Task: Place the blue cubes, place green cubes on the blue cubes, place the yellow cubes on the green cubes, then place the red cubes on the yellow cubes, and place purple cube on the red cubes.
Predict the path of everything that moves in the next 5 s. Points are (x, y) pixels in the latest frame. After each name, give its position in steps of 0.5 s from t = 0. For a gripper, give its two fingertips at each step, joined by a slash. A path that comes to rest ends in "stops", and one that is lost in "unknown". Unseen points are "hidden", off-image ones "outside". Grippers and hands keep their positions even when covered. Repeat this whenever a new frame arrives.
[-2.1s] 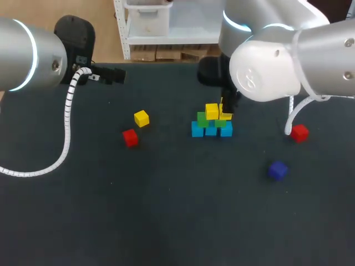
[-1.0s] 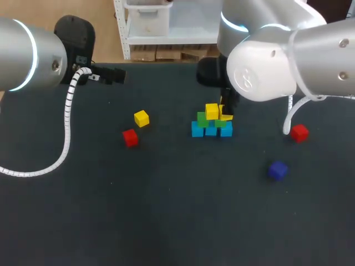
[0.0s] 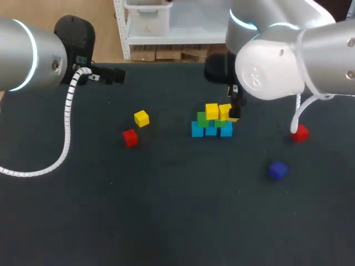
robot's right gripper: (233, 120)/(232, 96) (233, 115)/(233, 107) (233, 116)/(233, 108) (233, 116)/(233, 107) (233, 116)/(233, 108) (232, 117)/(232, 107) (231, 116)/(231, 108) (231, 116)/(231, 108) (231, 121)/(231, 102) (228, 121)/(229, 102) (227, 120)/(228, 101)

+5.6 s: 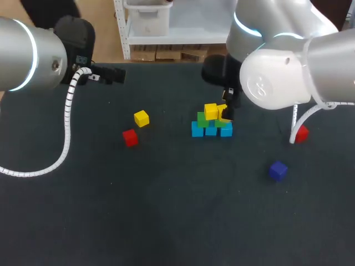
robot's right gripper: (225, 120)/(227, 100) (224, 119)/(226, 98) (223, 120)/(225, 96) (222, 119)/(225, 95) (223, 120)/(226, 94) (225, 118)/(228, 94) (224, 118)/(227, 93) (222, 118)/(226, 93) (225, 115)/(230, 90) (239, 102)/(248, 80) (252, 96)/(265, 77)

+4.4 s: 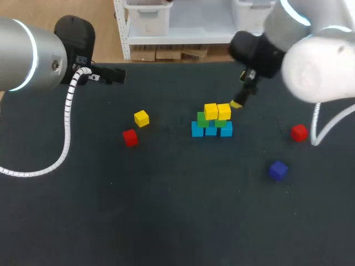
robot's left gripper: (88, 67)/(121, 76) (88, 67)/(121, 76) (88, 67)/(121, 76) (88, 67)/(121, 76) (88, 67)/(121, 76) (88, 67)/(121, 76) (108, 77)/(137, 91) (125, 84)/(145, 103) (137, 97)/(153, 116) (138, 107)/(152, 125) (134, 110)/(149, 128)
robot's right gripper: (234, 105)/(243, 82) (249, 97)/(262, 78) (265, 87)/(281, 71) (274, 86)/(293, 71) stops

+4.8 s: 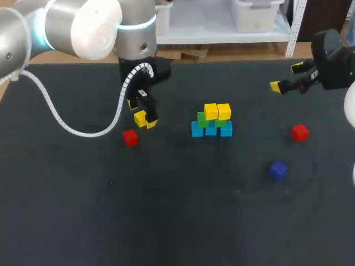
yellow cube: (141, 119) (141, 119) (141, 119) (149, 114) (169, 102) (183, 98) (191, 103) (198, 108) (199, 110) (199, 111) (199, 112)
robot's left gripper: (134, 107)/(149, 125) (134, 111)/(148, 129) (132, 112)/(146, 129) (137, 118)/(141, 125) (159, 93)/(160, 101) (187, 93)/(187, 101) (190, 99)/(190, 106) (194, 104)/(194, 112) (194, 106)/(195, 113) (194, 108)/(195, 115) (195, 108)/(196, 116)

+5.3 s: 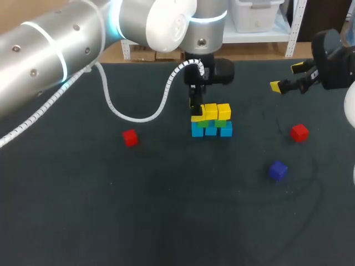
red cube: (130, 138) (130, 138) (130, 138) (130, 138) (130, 138) (130, 138) (130, 138) (130, 138) (134, 134) (151, 115) (169, 95)
robot's left gripper: (194, 107)/(195, 119) (183, 101)/(187, 121) (149, 112)/(161, 125) (133, 121)/(150, 138) (127, 128)/(143, 146) (126, 123)/(138, 144) (126, 124)/(140, 144) (122, 127)/(136, 146) (123, 132)/(131, 141) (129, 126)/(134, 132) (148, 87)/(151, 94)

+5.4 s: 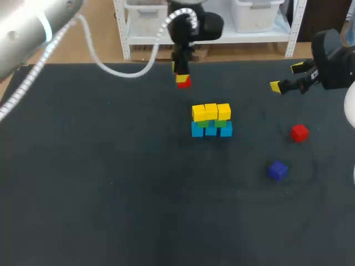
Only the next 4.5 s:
red cube: (183, 80) (194, 88) (205, 96) (207, 100) (205, 102) (206, 103) stops
robot's left gripper: (177, 72)/(179, 79) (194, 78)/(196, 85) (201, 88)/(203, 95) (202, 92)/(204, 99) (201, 94)/(203, 101) (202, 96)/(204, 103) stops

